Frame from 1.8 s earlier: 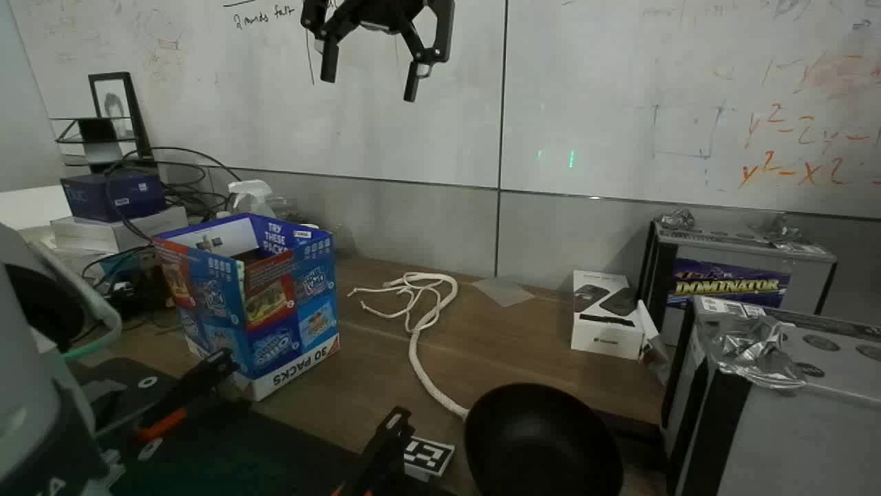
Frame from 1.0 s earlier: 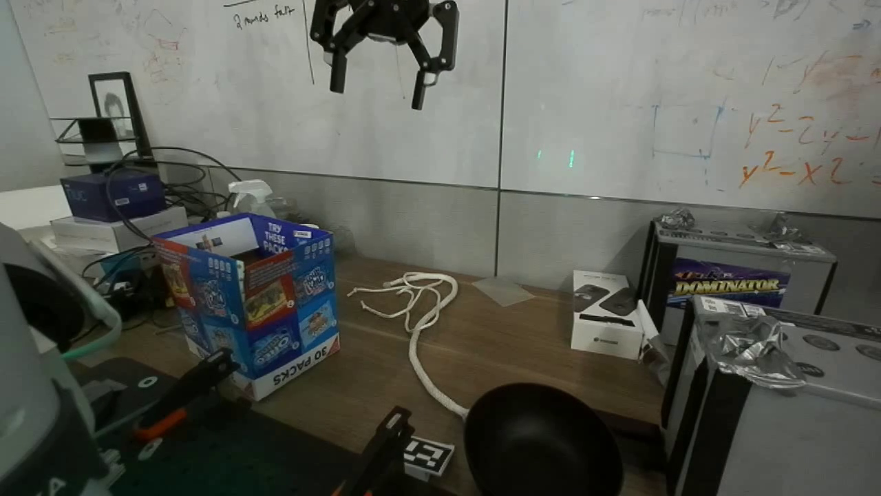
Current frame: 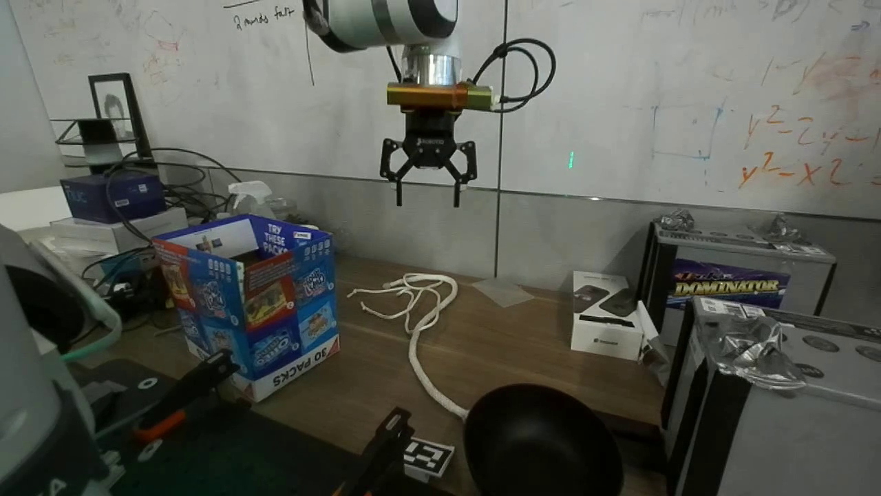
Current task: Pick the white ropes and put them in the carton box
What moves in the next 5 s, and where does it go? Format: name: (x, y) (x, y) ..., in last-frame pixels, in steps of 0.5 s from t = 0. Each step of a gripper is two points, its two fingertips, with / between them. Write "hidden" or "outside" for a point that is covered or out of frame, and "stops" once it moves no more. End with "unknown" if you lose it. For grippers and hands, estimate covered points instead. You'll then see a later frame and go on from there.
thin white rope: (399, 298) (399, 298) (399, 298) (399, 298) (399, 298) (399, 298) (401, 298) (404, 298) (408, 297) (408, 287) (394, 260)
gripper: (455, 202)/(403, 202) (444, 235)/(398, 239) (431, 268)/(390, 274) (426, 279)/(387, 283) (428, 290)/(389, 296) (432, 304)/(394, 311) (434, 305)/(399, 312) (427, 307)/(412, 310) (430, 308)/(428, 309) (433, 278)/(431, 278) (406, 220)/(404, 220)

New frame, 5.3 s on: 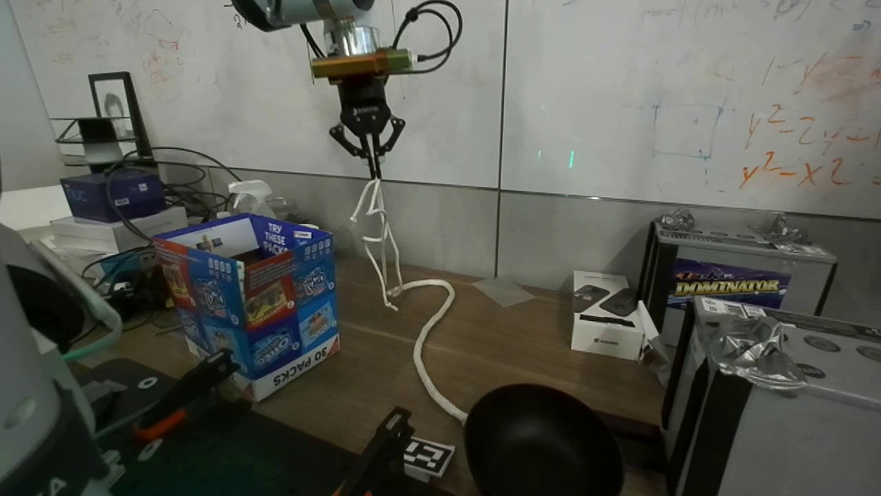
thin white rope: (379, 237) (319, 146) (261, 90) (251, 102) (248, 124) (244, 146) (226, 160) (219, 173) (227, 183) hidden hidden
gripper: (378, 175)/(376, 176) (318, 71)/(315, 72) outside outside (235, 11)/(232, 12) (232, 43)/(229, 43) (217, 71)/(214, 71) (220, 97)/(216, 97) (229, 104)/(226, 103) (248, 116)/(238, 113) (283, 117)/(239, 104)

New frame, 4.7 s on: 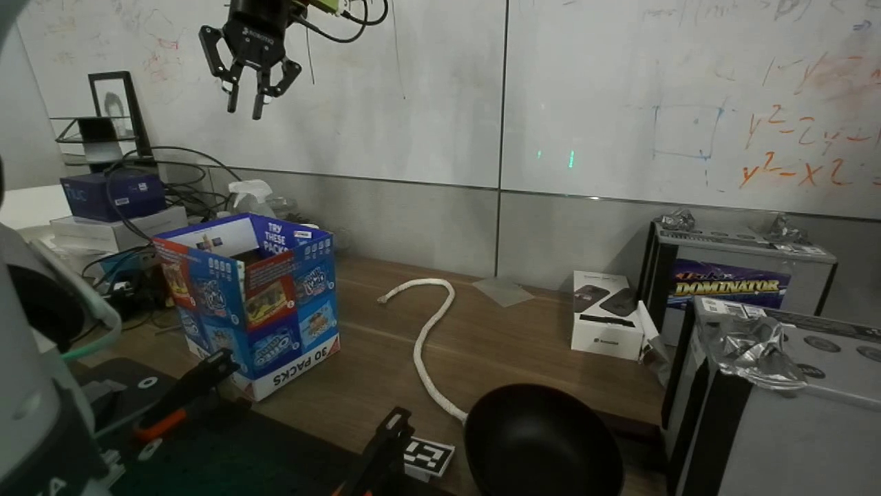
gripper: (259, 119)/(237, 113) (306, 113)/(253, 99) (390, 127)/(341, 127) (422, 172)/(378, 177) (449, 241)/(406, 250) (472, 270)/(429, 277) (465, 294)/(422, 296) (439, 318)/(398, 316) (446, 312)/(406, 308) (449, 318)/(408, 311) (447, 327)/(406, 320)

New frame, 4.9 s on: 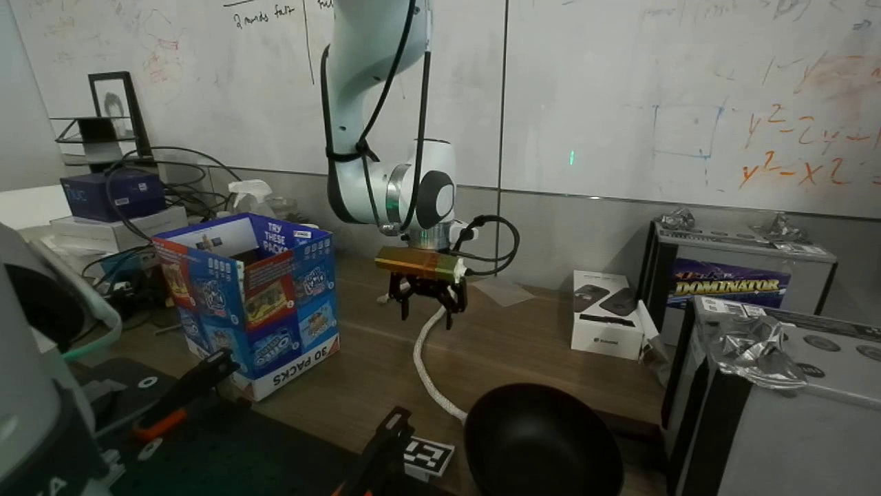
thick white rope: (427, 346) (427, 346) (427, 346) (427, 346) (427, 341) (427, 291) (402, 215) (356, 158) (298, 129) (240, 99) (218, 104)
gripper: (447, 325)/(407, 317) (446, 331)/(405, 323) (441, 334)/(411, 328) (429, 335)/(423, 334) (430, 326)/(424, 325) (435, 247)/(429, 247) (406, 152)/(400, 151) (336, 60)/(328, 60) outside outside (196, 10)/(185, 9)

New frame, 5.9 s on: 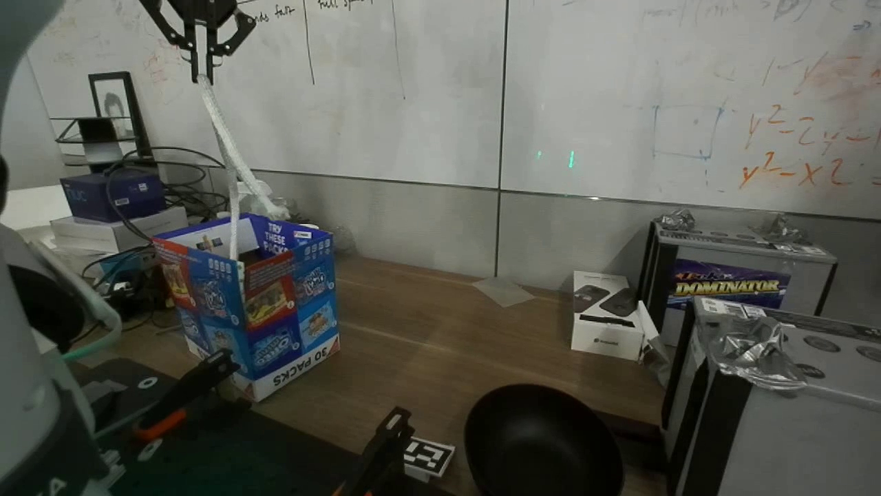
thick white rope: (234, 168) (221, 198) (219, 211) (223, 216) (227, 221) hidden hidden hidden hidden hidden hidden
gripper: (213, 85)/(204, 83) (205, 117)/(195, 115) (201, 133)/(192, 130) (208, 144)/(199, 142) (214, 148)/(205, 145) (223, 150)/(204, 143) (246, 150)/(194, 131) (259, 151)/(201, 130) (292, 135)/(232, 123) (319, 64)/(256, 60) outside

